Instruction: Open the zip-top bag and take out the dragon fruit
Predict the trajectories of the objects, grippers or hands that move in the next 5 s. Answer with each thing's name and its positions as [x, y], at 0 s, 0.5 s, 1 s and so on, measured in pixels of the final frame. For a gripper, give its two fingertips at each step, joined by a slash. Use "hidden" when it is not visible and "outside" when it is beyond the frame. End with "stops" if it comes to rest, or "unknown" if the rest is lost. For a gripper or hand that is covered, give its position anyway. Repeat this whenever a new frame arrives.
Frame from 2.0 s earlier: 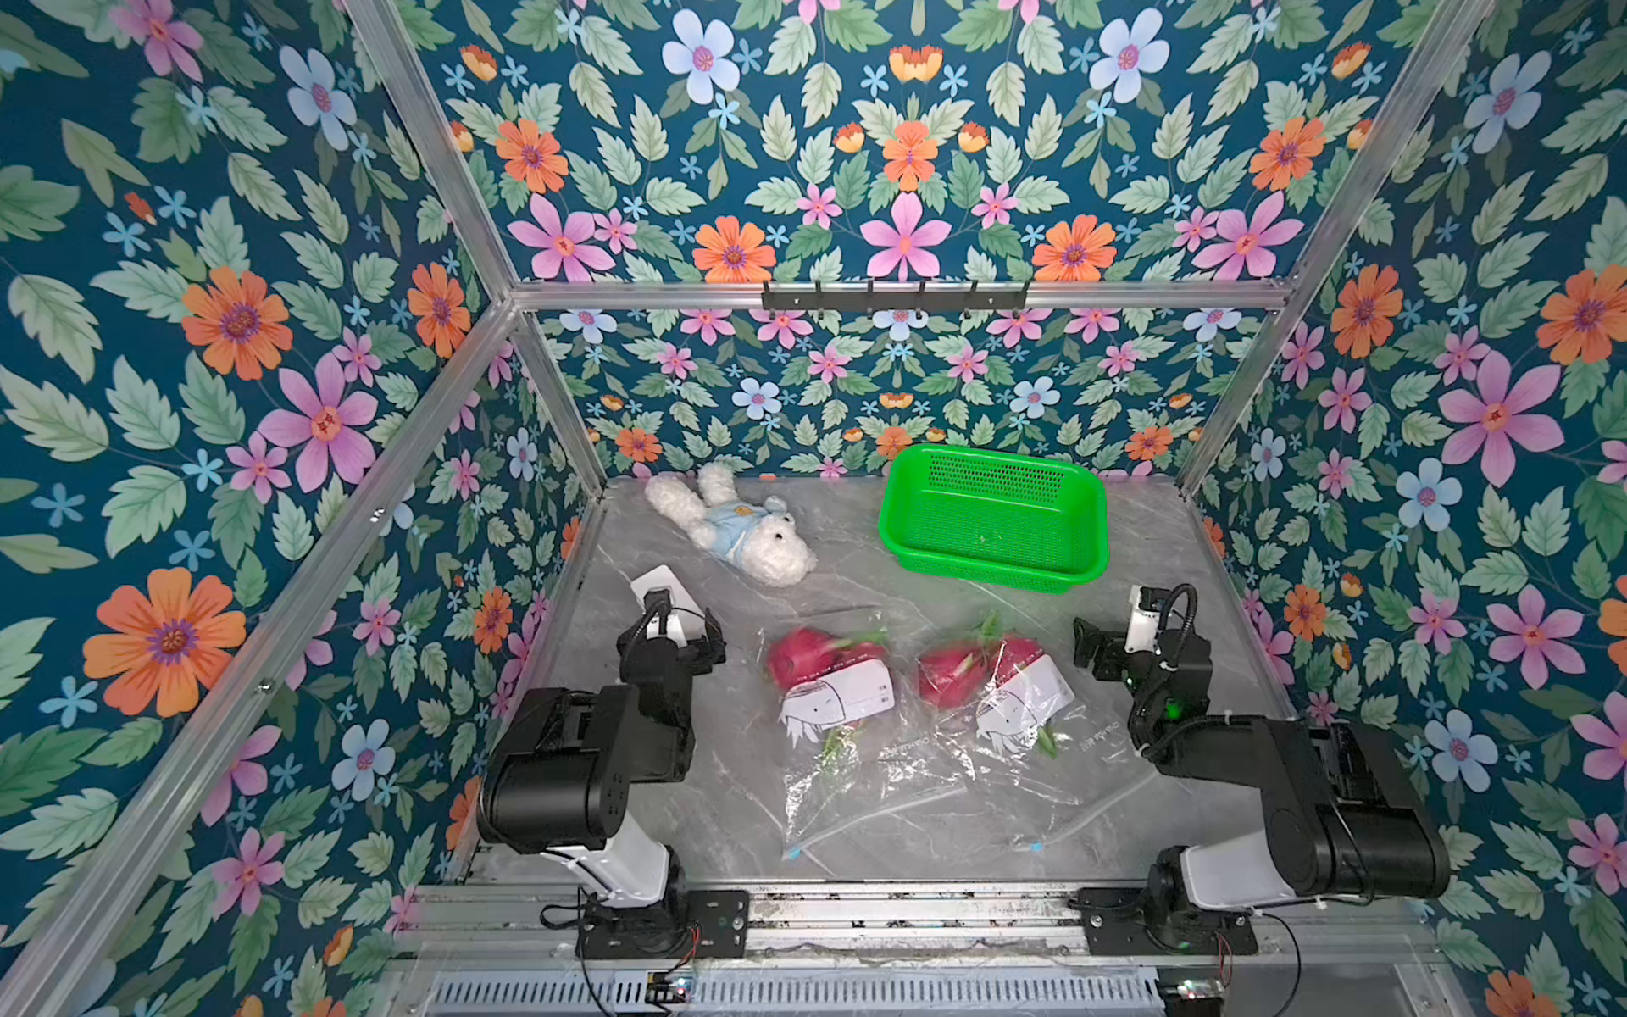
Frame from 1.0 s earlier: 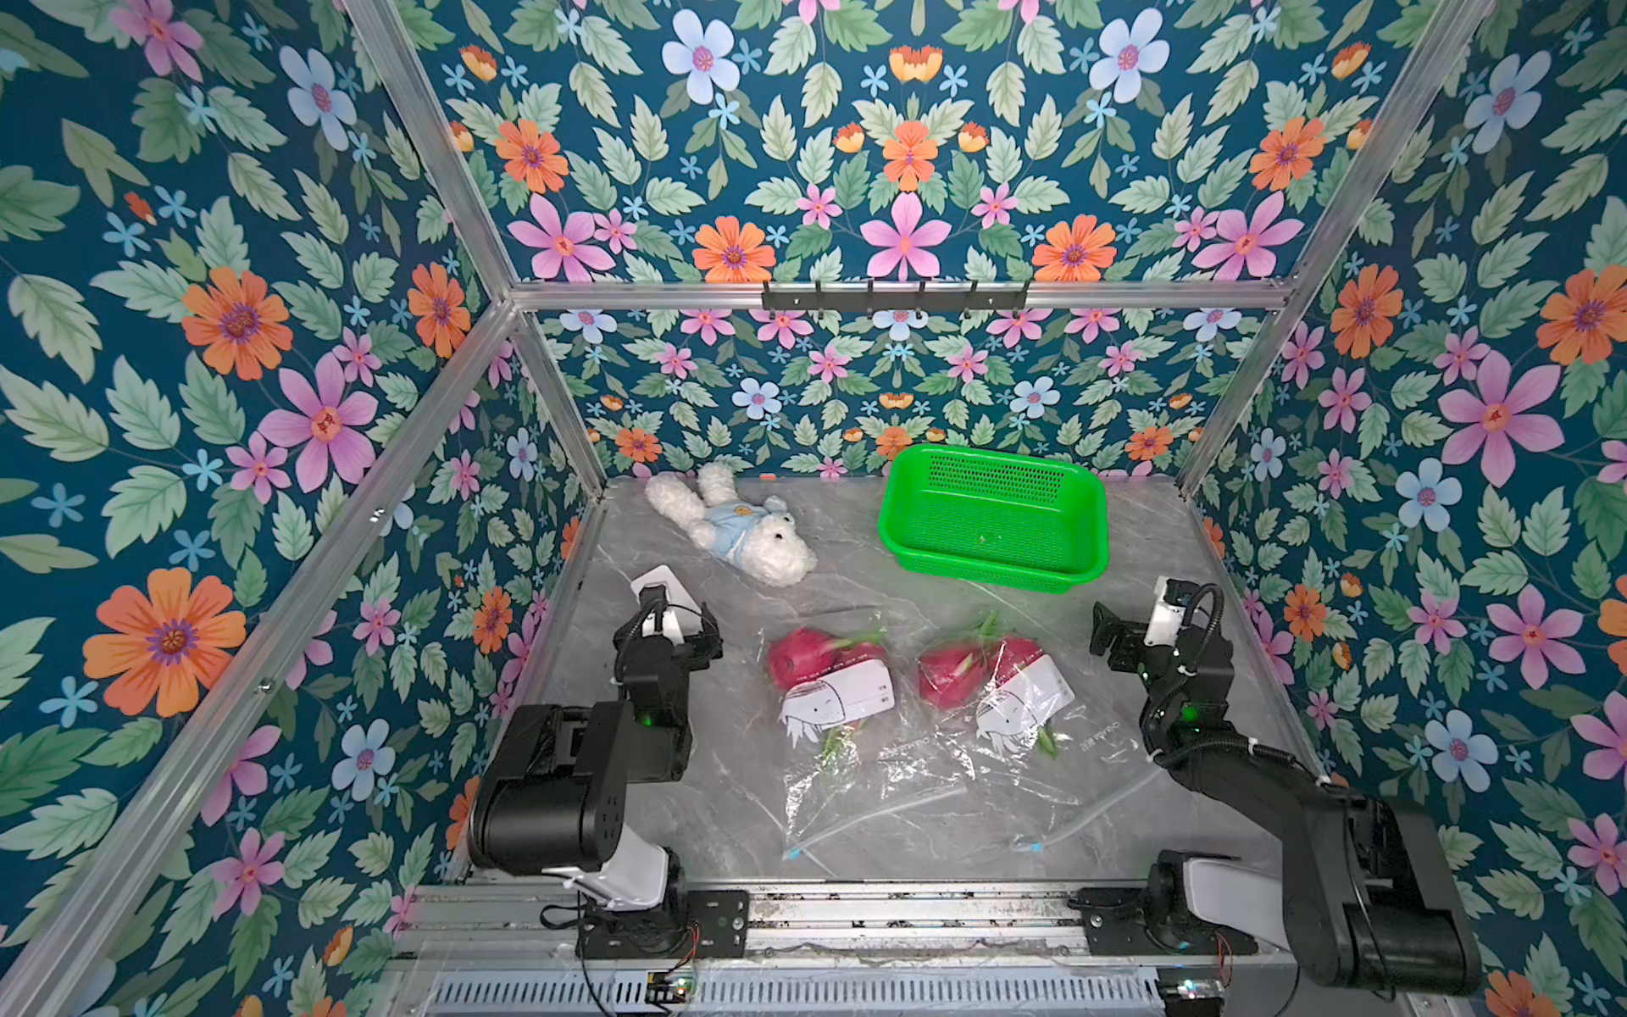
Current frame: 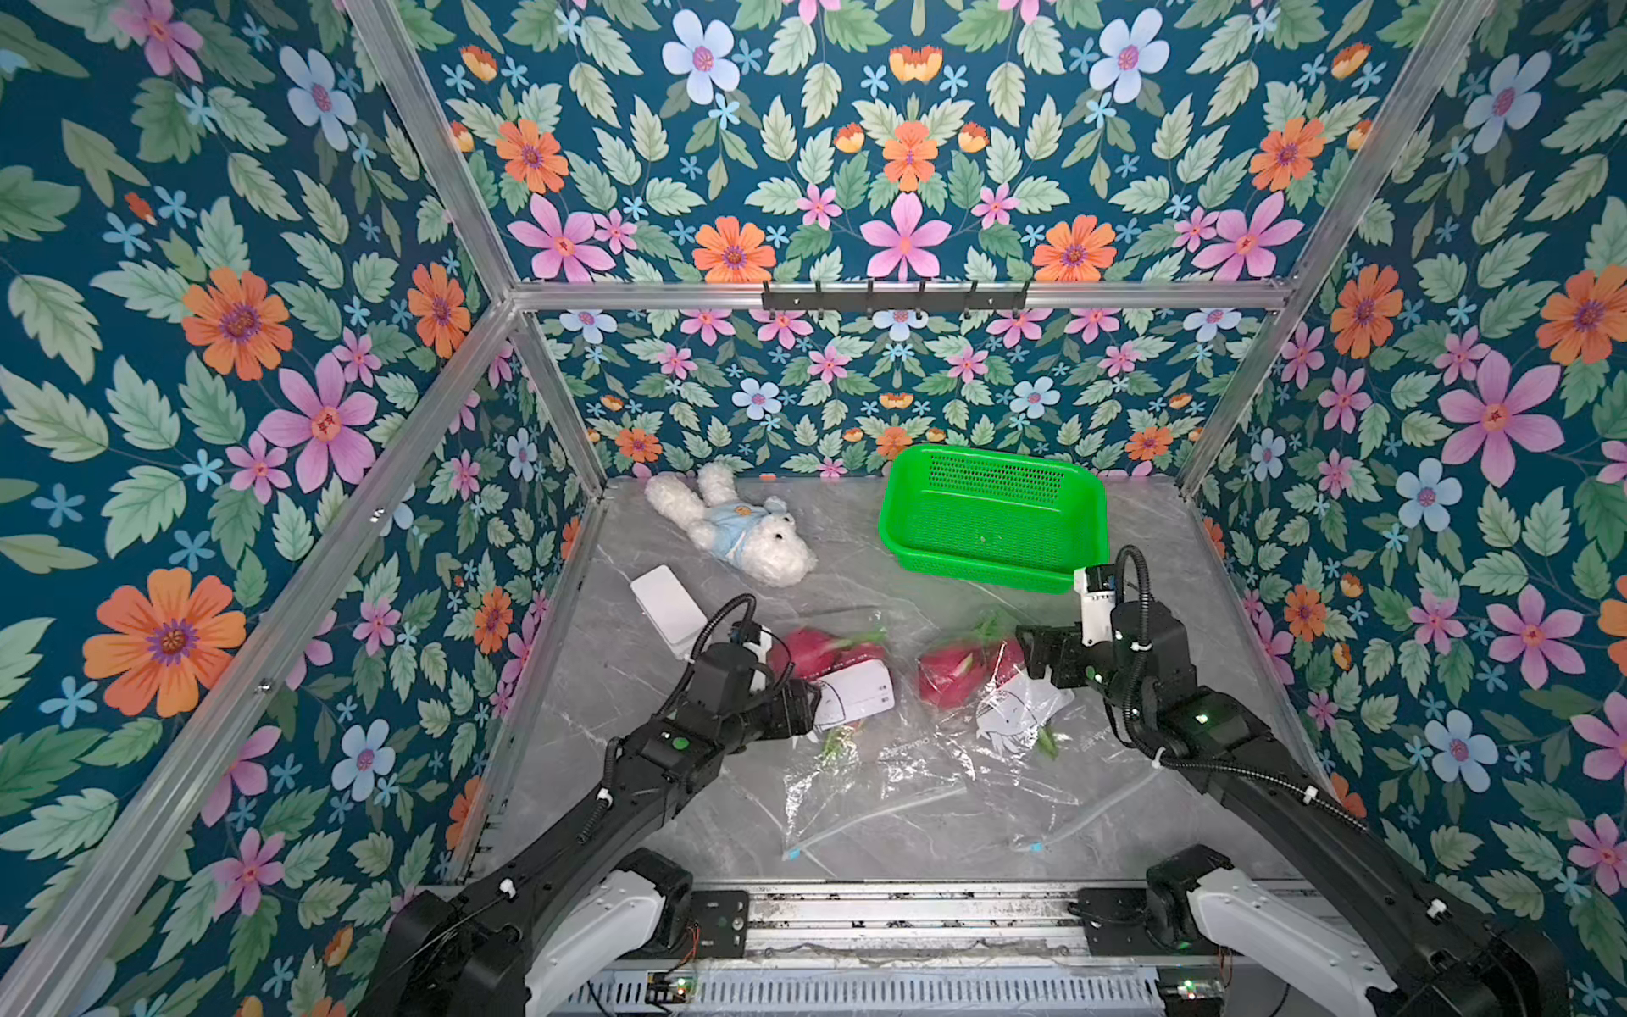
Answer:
clear zip-top bag with dragon fruit: [841, 717] [860, 700] [885, 661] [880, 651] [885, 648] [898, 639] [912, 634] stops
robot's left gripper: [773, 699]/[819, 695] [822, 707]/[823, 707] [858, 617]/[858, 617] [867, 610]/[867, 610] [853, 618]/[854, 618] [790, 602]/[835, 612] [840, 591]/[872, 613] [891, 596]/[892, 596] [893, 596]/[893, 596] [894, 596]/[894, 596] [880, 586]/[890, 594]
robot's right gripper: [1016, 631]/[1070, 628] [986, 645]/[1038, 633] [927, 686]/[964, 651] [848, 699]/[886, 653] [859, 662]/[860, 660] [909, 607]/[909, 607] [926, 602]/[926, 602] [930, 593]/[931, 592] [917, 598]/[936, 588] [902, 590]/[913, 583] [925, 582]/[926, 582]

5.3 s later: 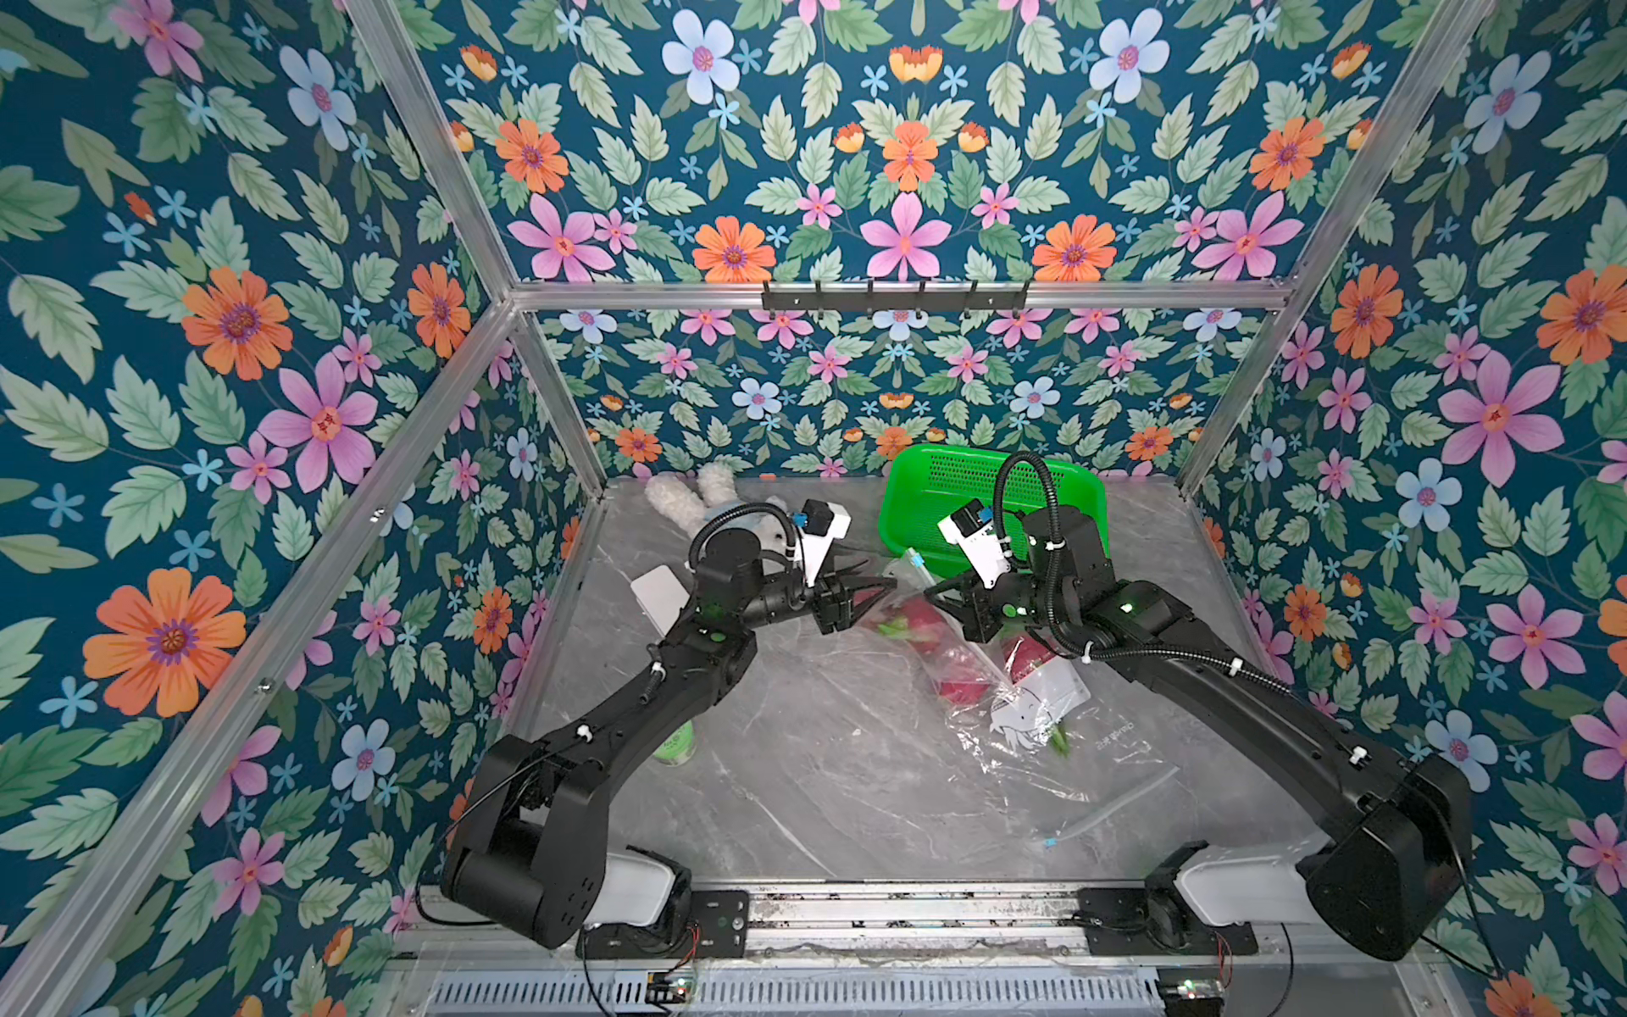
robot's left gripper: [878, 557]/[894, 580] [903, 539]/[909, 553] [911, 554]/[913, 568] stops

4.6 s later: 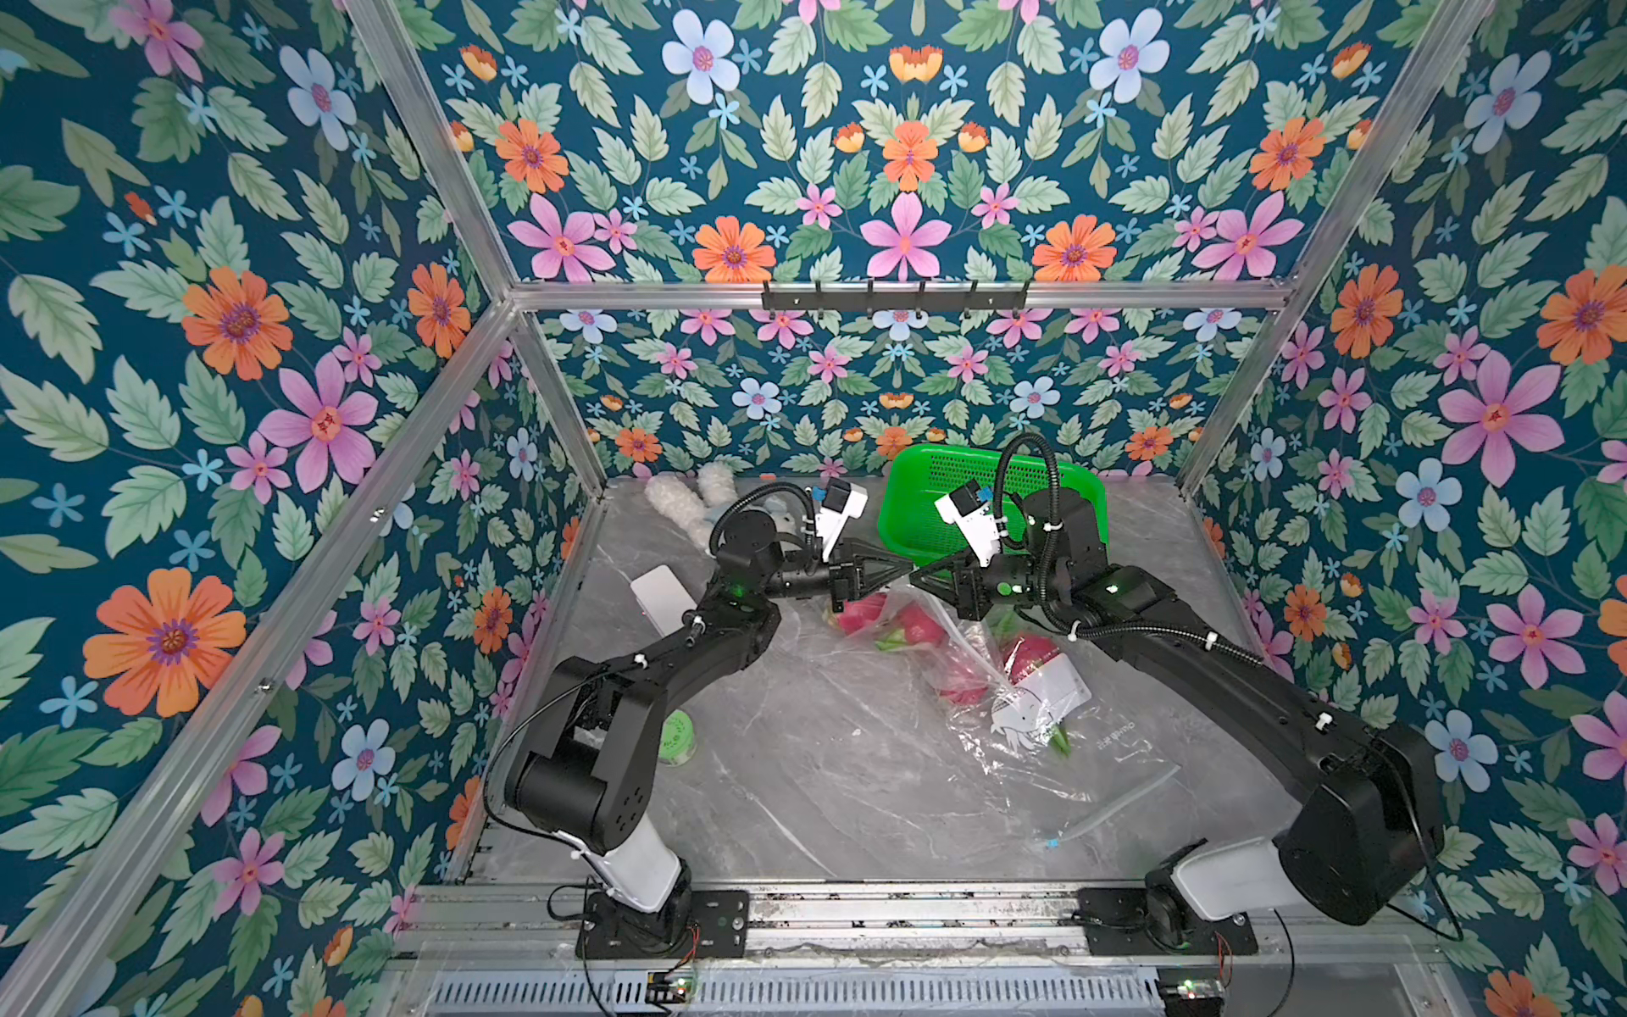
robot's left gripper: [912, 562]/[912, 562] [902, 551]/[902, 551] [866, 537]/[866, 537] [850, 537]/[850, 537] [850, 536]/[850, 536] [847, 535]/[847, 535] [854, 542]/[854, 542] [838, 539]/[848, 545] [838, 605]/[867, 612] [868, 605]/[868, 605] [873, 611]/[875, 612]
robot's right gripper: [913, 576]/[914, 575] [920, 587]/[921, 585] [941, 628]/[943, 626] [966, 671]/[967, 669] [975, 681]/[977, 680] [953, 637]/[968, 629] [910, 615]/[922, 608] [909, 609]/[909, 609] [898, 598]/[898, 598] [901, 595]/[901, 595] [927, 579]/[927, 579]

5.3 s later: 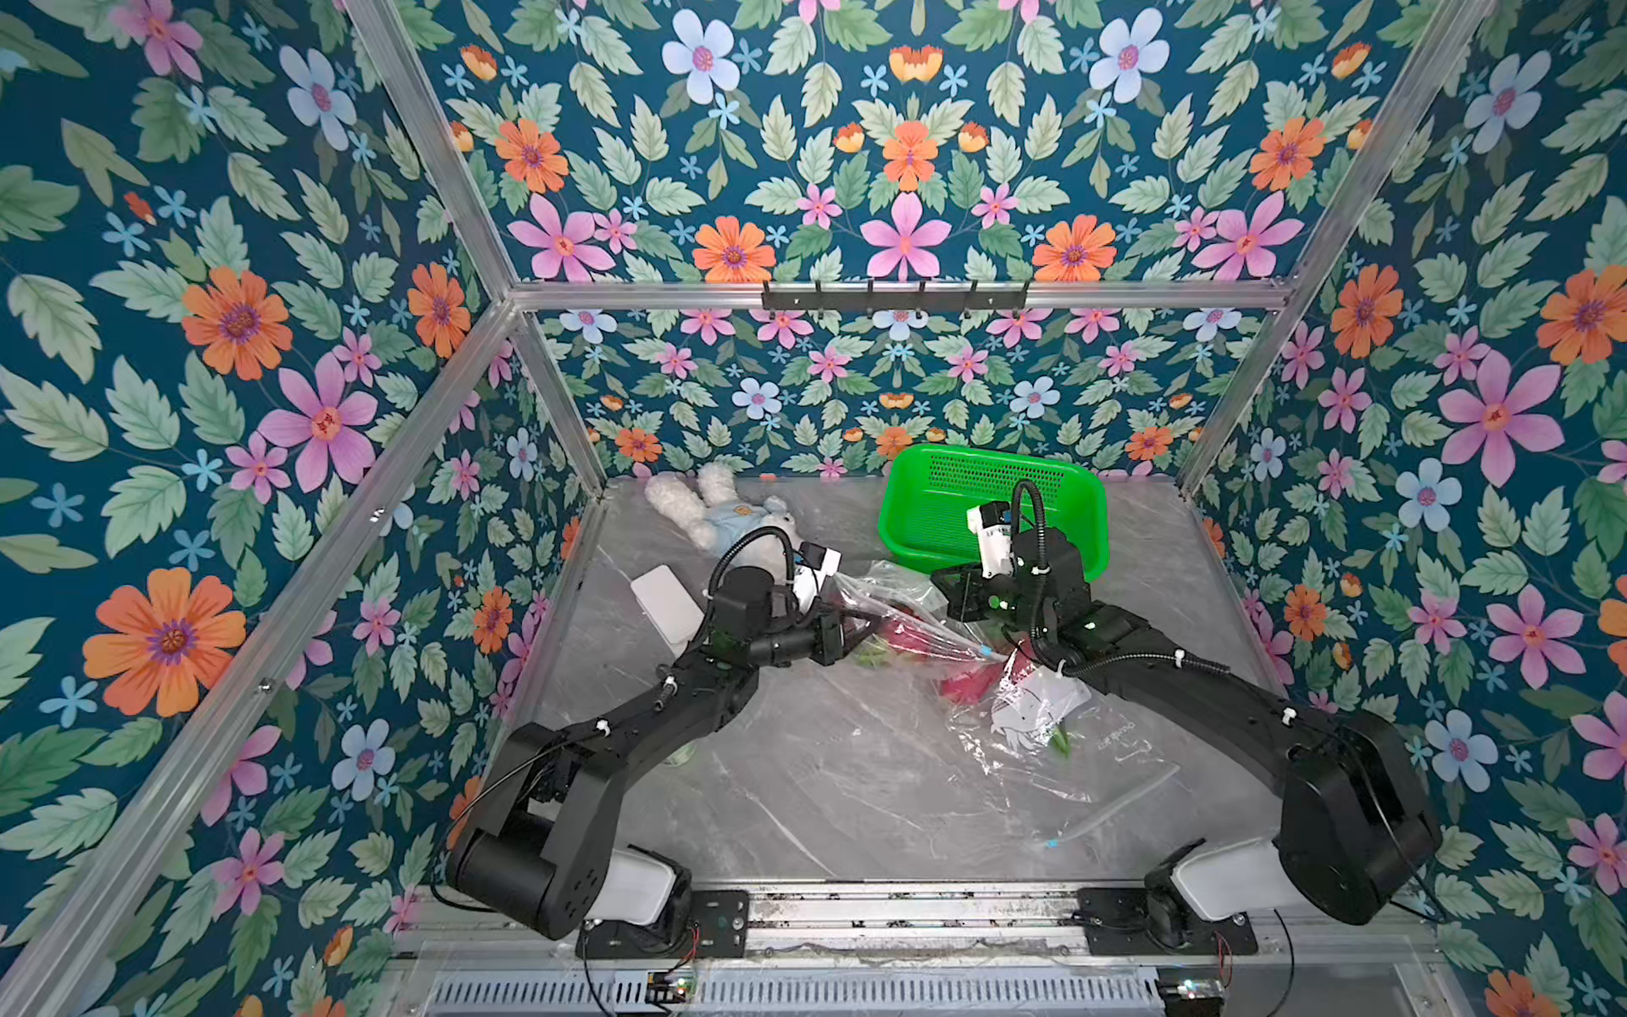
clear zip-top bag with dragon fruit: [910, 625] [915, 623] [909, 624] [903, 625] [896, 625] [888, 621] [880, 617] [869, 609] [857, 601] [847, 587] [850, 573]
robot's left gripper: [874, 618]/[879, 620] [877, 614]/[877, 614] [879, 614]/[879, 614] [873, 618]/[873, 618] [850, 608]/[850, 608] [850, 608]/[850, 608] [851, 614]/[851, 614] [852, 611]/[852, 611] [854, 612]/[854, 612] [849, 604]/[849, 604] [859, 582]/[859, 582]
robot's right gripper: [933, 575]/[933, 575] [962, 566]/[962, 566] [917, 580]/[918, 579] [886, 598]/[886, 598] [892, 649]/[892, 649] [861, 651]/[877, 630] [848, 647]/[872, 603] [864, 637]/[884, 594] [854, 634]/[873, 588] [838, 598]/[859, 557] [864, 595]/[871, 588]

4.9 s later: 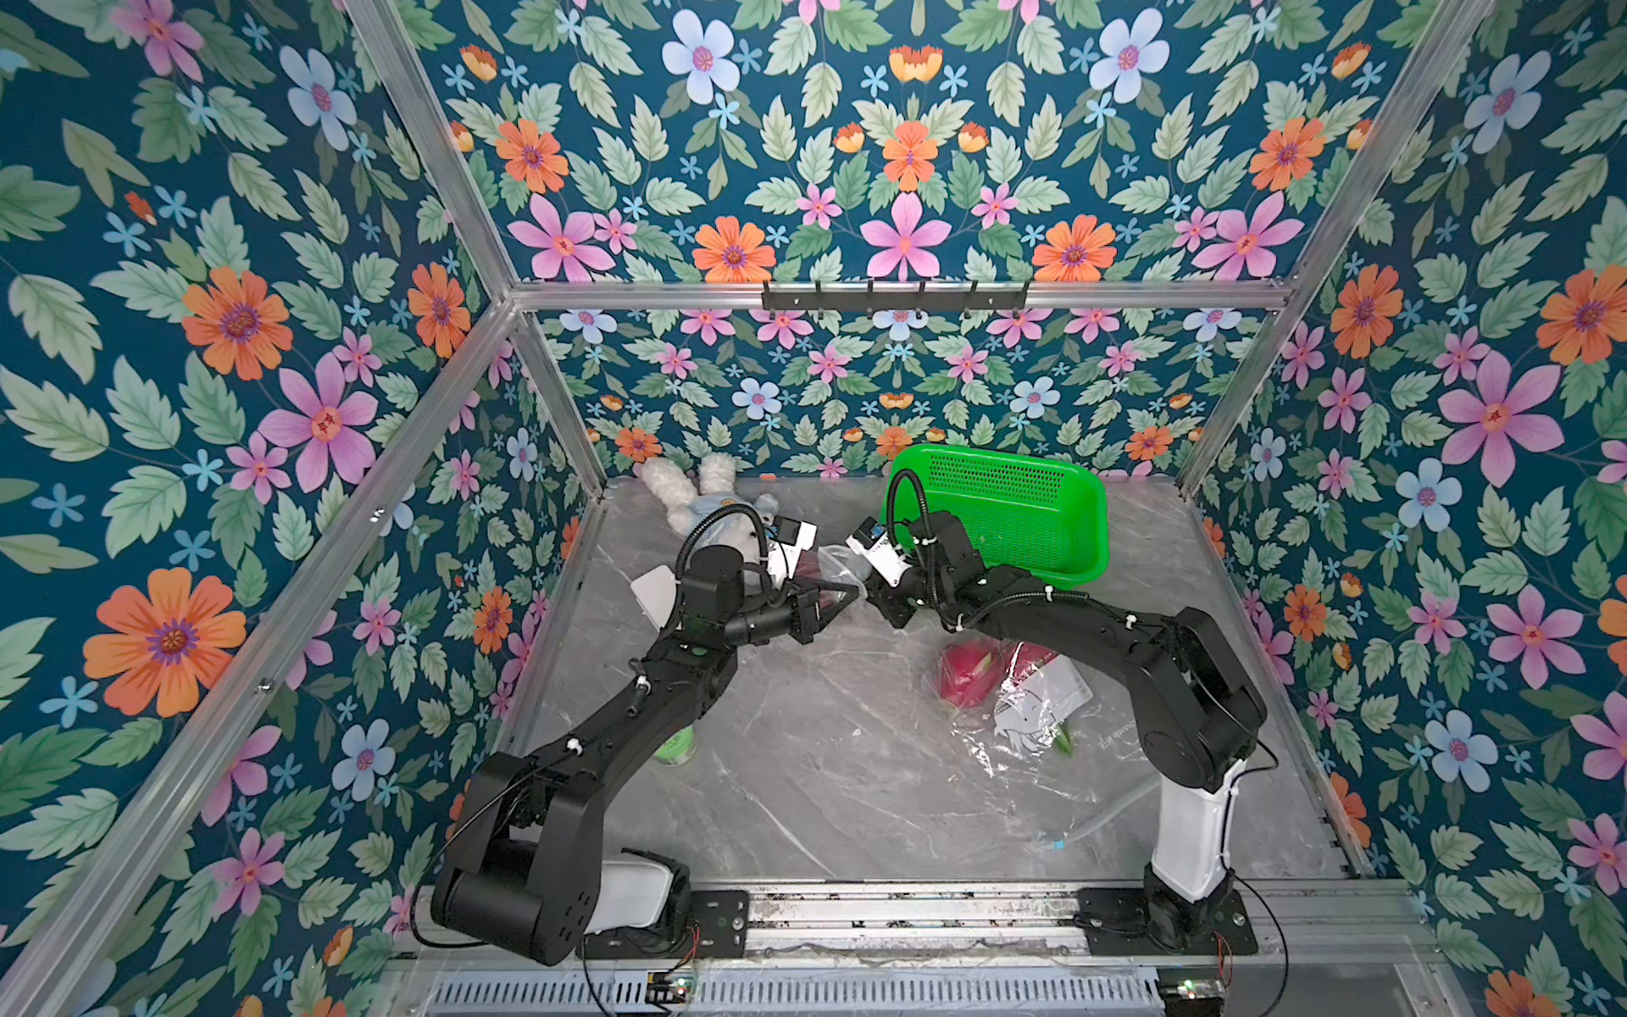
clear zip-top bag with dragon fruit: [841, 572] [885, 577] [900, 582] [891, 574] [892, 570] [893, 581] [894, 608] [894, 631] stops
robot's left gripper: [859, 591]/[859, 591] [840, 565]/[861, 573] [842, 589]/[859, 588] [873, 596]/[882, 595] [883, 601]/[892, 600] [877, 602]/[890, 601] [870, 602]/[880, 601] [895, 618]/[896, 618] [893, 616]/[894, 616] [844, 577]/[867, 576] [835, 590]/[871, 588]
robot's right gripper: [860, 590]/[867, 582] [899, 601]/[903, 602] [914, 608]/[922, 610] [907, 590]/[931, 592] [899, 572]/[923, 572] [909, 576]/[910, 576] [911, 621]/[913, 621] [897, 624]/[907, 627] [886, 626]/[896, 629] [897, 623]/[900, 623] [904, 626]/[906, 626]

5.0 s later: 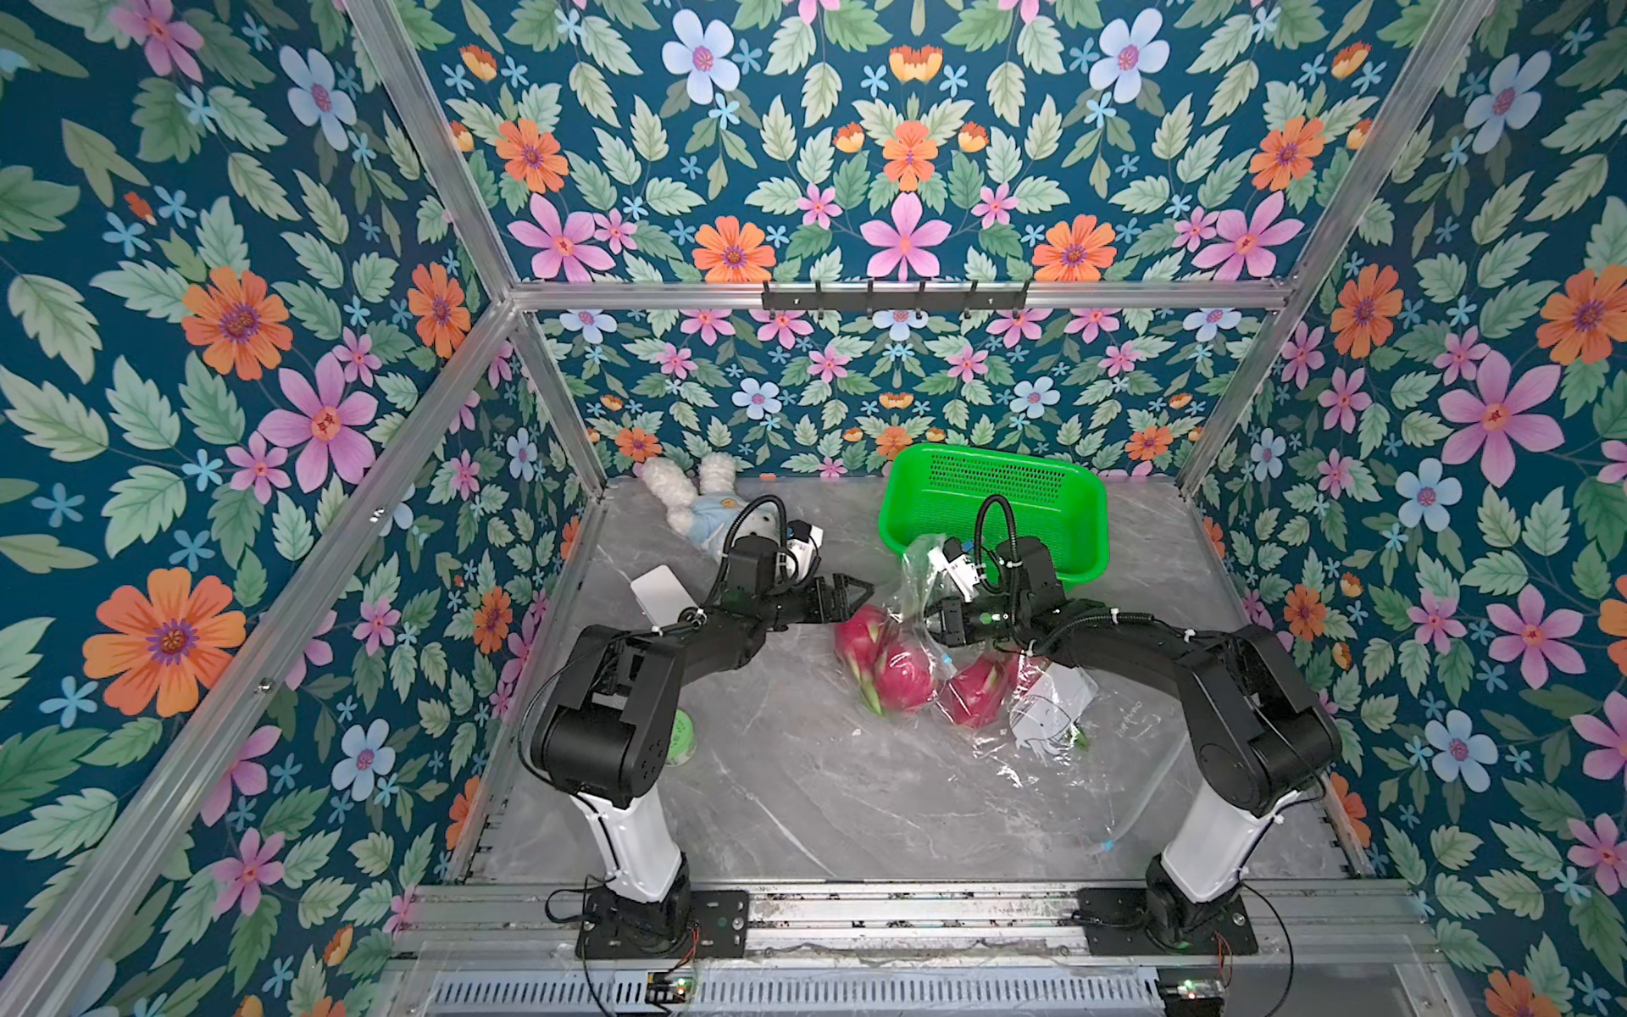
robot's left gripper: [835, 590]/[871, 588] [856, 613]/[864, 611] [850, 611]/[850, 611] [834, 619]/[834, 619] stops
robot's right gripper: [904, 626]/[906, 626] [906, 628]/[909, 628] [918, 626]/[921, 626] [930, 631]/[936, 632] [928, 617]/[934, 621] [908, 615]/[924, 624] [897, 588]/[914, 595] [928, 620]/[939, 625] [896, 621]/[912, 628] [885, 634]/[901, 641] [908, 629]/[910, 630]

